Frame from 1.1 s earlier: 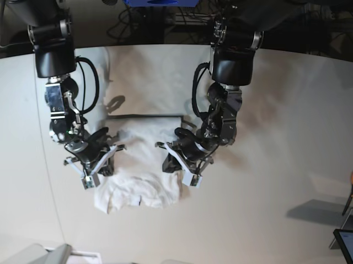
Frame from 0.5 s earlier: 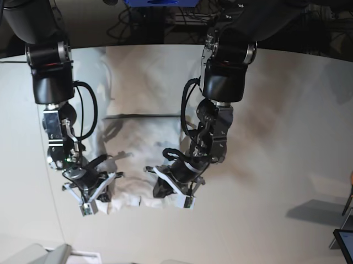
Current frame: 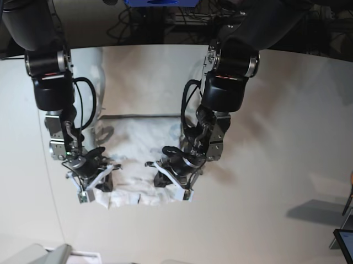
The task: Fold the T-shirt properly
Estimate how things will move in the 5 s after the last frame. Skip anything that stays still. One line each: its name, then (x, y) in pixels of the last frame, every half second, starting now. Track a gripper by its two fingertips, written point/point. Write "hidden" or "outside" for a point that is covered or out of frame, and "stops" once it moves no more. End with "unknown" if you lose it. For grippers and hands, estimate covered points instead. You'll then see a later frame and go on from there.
robot's left gripper: (157, 181)/(157, 181) (154, 191)/(154, 191) (153, 146)/(152, 146) (160, 149)/(160, 149) (152, 130)/(152, 130) (154, 122)/(154, 122) (210, 143)/(210, 143) (212, 84)/(212, 84) (211, 47)/(211, 47) (215, 15)/(215, 15) (208, 10)/(208, 10)
robot's right gripper: (112, 186)/(112, 186) (117, 181)/(117, 181) (119, 157)/(118, 157) (119, 153)/(118, 153) (116, 136)/(116, 136) (113, 133)/(113, 134) (101, 134)/(100, 134) (96, 92)/(96, 92) (102, 45)/(102, 45) (124, 8)/(124, 8) (116, 18)/(116, 18)

